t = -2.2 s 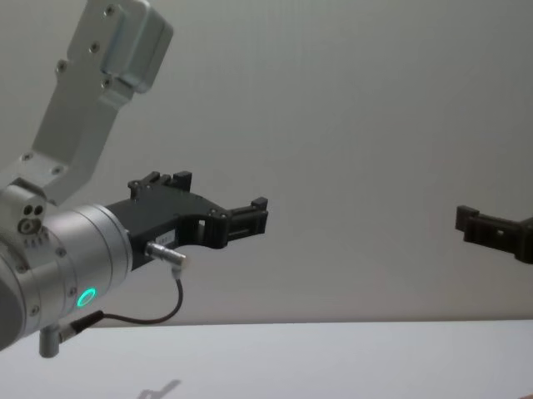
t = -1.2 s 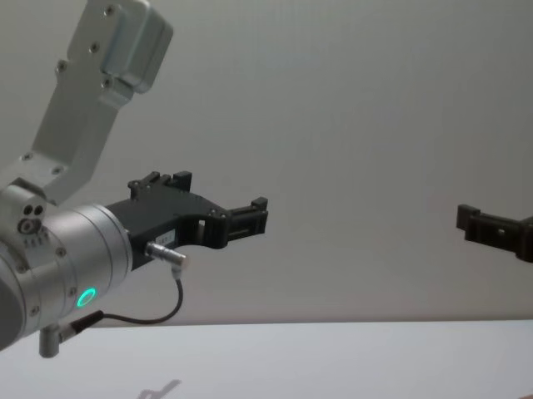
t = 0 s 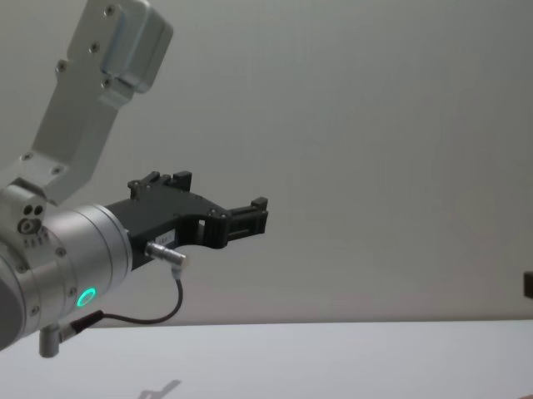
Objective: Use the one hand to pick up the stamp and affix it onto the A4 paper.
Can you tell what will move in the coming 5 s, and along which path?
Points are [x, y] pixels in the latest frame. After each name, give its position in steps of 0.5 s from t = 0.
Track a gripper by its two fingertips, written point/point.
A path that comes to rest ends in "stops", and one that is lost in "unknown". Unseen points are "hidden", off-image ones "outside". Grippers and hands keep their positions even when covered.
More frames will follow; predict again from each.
right gripper: [529, 283]/[531, 260] [530, 333]/[531, 308] [531, 374]/[531, 347] [531, 389]/[531, 362] outside outside outside outside outside outside outside

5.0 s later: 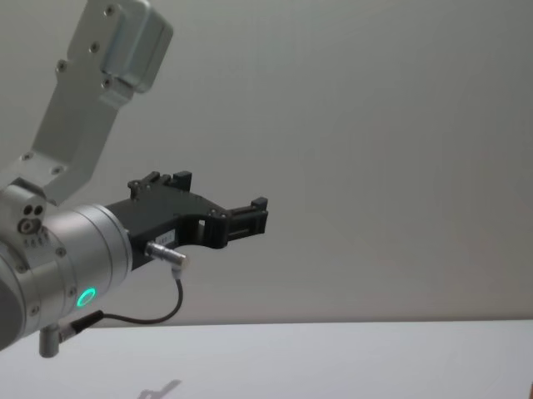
brown wooden stamp: [531, 397] [515, 380] hidden hidden hidden hidden hidden hidden hidden hidden hidden

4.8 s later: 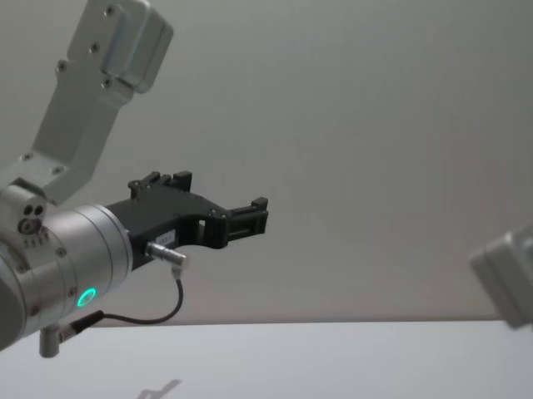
brown wooden stamp: hidden [323, 377] [394, 360] [476, 363] [531, 376] hidden hidden hidden hidden [531, 397] [531, 397]
right gripper: outside [311, 370]/[331, 352] [382, 351]/[401, 336] [464, 356]/[480, 342] [523, 370]/[531, 356] outside outside outside outside outside outside

